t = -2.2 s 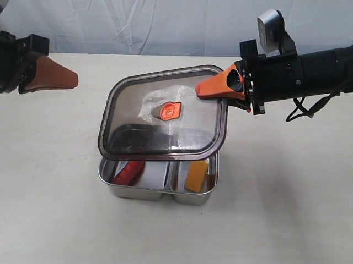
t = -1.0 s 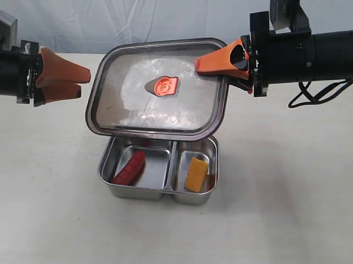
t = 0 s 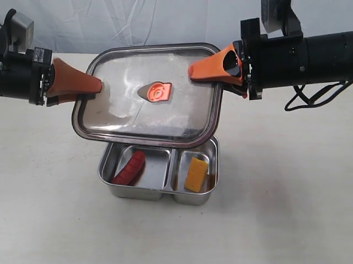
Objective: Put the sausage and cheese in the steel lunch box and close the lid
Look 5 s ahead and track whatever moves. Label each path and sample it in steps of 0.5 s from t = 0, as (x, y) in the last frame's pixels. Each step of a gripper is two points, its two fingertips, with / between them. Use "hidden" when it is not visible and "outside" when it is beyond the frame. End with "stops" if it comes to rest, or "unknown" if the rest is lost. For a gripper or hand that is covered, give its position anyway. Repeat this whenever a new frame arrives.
tinted transparent lid with orange valve: (148, 96) (145, 117) (155, 137) (159, 143) (160, 146) (161, 149) (161, 151) (165, 149) (172, 149) (174, 149) (175, 148)
robot's left gripper: (100, 94)/(105, 87) (97, 110)/(102, 104) (110, 124)/(119, 121) (112, 129)/(121, 127) (110, 134)/(120, 132) (111, 134)/(121, 132) (108, 139)/(114, 137) (105, 137)/(111, 136) (99, 141)/(100, 141) (99, 143)/(102, 143) (96, 145)/(106, 143)
robot's right gripper: (184, 72)/(187, 77) (184, 100)/(187, 104) (193, 128)/(199, 133) (197, 136)/(204, 141) (197, 139)/(206, 144) (201, 141)/(211, 147) (202, 142)/(213, 147) (201, 138)/(212, 143) (207, 136)/(218, 141) (208, 136)/(224, 142) (214, 136)/(232, 141)

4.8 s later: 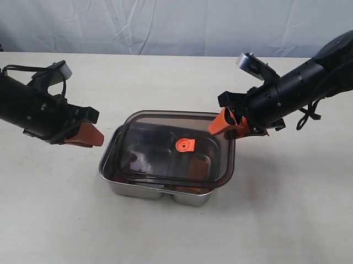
tinted transparent lid with orange valve: (175, 148) (175, 148) (174, 148) (174, 148) (174, 148) (168, 149) stops
robot's left gripper: (97, 144)/(105, 143) (96, 145)/(106, 144) (95, 143)/(105, 142) (94, 134)/(94, 134) (92, 133)/(92, 133) stops
robot's right gripper: (209, 130)/(225, 136) (217, 134)/(234, 138) (219, 132)/(237, 136) (250, 142)/(250, 142) (238, 147)/(238, 147) (229, 152)/(229, 152) (229, 147)/(229, 147) (228, 149)/(228, 149) (228, 151)/(228, 151) (233, 151)/(233, 151) (231, 127)/(231, 127)

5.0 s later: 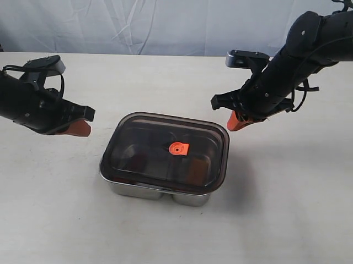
tinted transparent lid with orange valve: (167, 151) (165, 148) (163, 146) (161, 144) (161, 144) (160, 146) (160, 148) (160, 148) (160, 149) (160, 152) (159, 156)
robot's left gripper: (90, 132)/(90, 132) (89, 131)/(90, 131) (90, 131)/(90, 131) (89, 129)/(89, 129) (87, 127)/(88, 127) (87, 127)/(88, 127) (86, 123)/(86, 123) (90, 124)/(90, 124) (101, 120)/(101, 120) (103, 122)/(104, 122) (106, 124)/(106, 124)
robot's right gripper: (231, 127)/(231, 127) (222, 132)/(223, 132) (218, 117)/(219, 117) (216, 105)/(216, 105) (198, 108)/(198, 108) (196, 113)/(196, 113) (196, 113)/(196, 113) (194, 103)/(194, 103) (195, 115)/(195, 115) (195, 120)/(195, 120) (196, 124)/(196, 124)

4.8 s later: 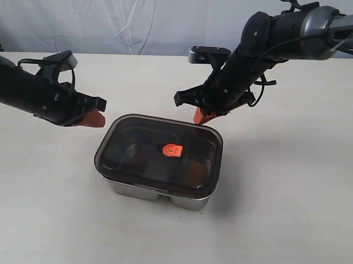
robot's left gripper: (105, 124)/(105, 124) (109, 128)/(110, 128) (87, 135)/(87, 134) (96, 144)/(97, 143) (99, 131)/(99, 131) (109, 123)/(109, 123) (116, 135)/(116, 135) (116, 146)/(117, 146) (120, 150)/(120, 151) (122, 152)/(123, 152) (123, 134)/(123, 134)
robot's right gripper: (196, 122)/(196, 122) (199, 126)/(200, 126) (220, 103)/(220, 103) (220, 104)/(220, 104) (223, 101)/(223, 101) (194, 117)/(194, 117) (192, 128)/(193, 128) (196, 146)/(197, 146) (197, 148)/(198, 148) (197, 152)/(197, 152) (198, 146)/(199, 146)

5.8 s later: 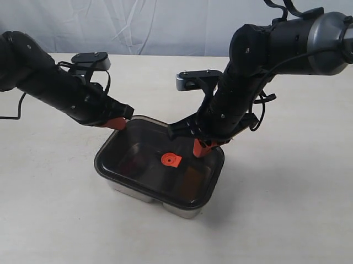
robot's left gripper: (125, 128)/(125, 128) (129, 128)/(129, 128) (129, 129)/(130, 129) (129, 130)/(130, 130) (128, 120)/(128, 120) (94, 63)/(94, 63) (31, 91)/(32, 91) (26, 92)/(27, 92) stops
robot's right gripper: (196, 153)/(196, 153) (196, 153)/(196, 153) (196, 153)/(197, 153) (198, 153)/(198, 153) (204, 125)/(204, 125) (229, 82)/(229, 82) (269, 144)/(269, 144) (275, 153)/(275, 153) outside outside outside

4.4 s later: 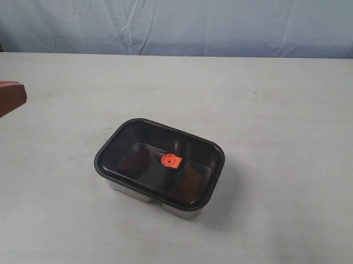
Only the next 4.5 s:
robot's left gripper: (26, 92)/(26, 92) (26, 92)/(26, 92) (26, 92)/(26, 92) (17, 106)/(17, 106) outside outside outside stops

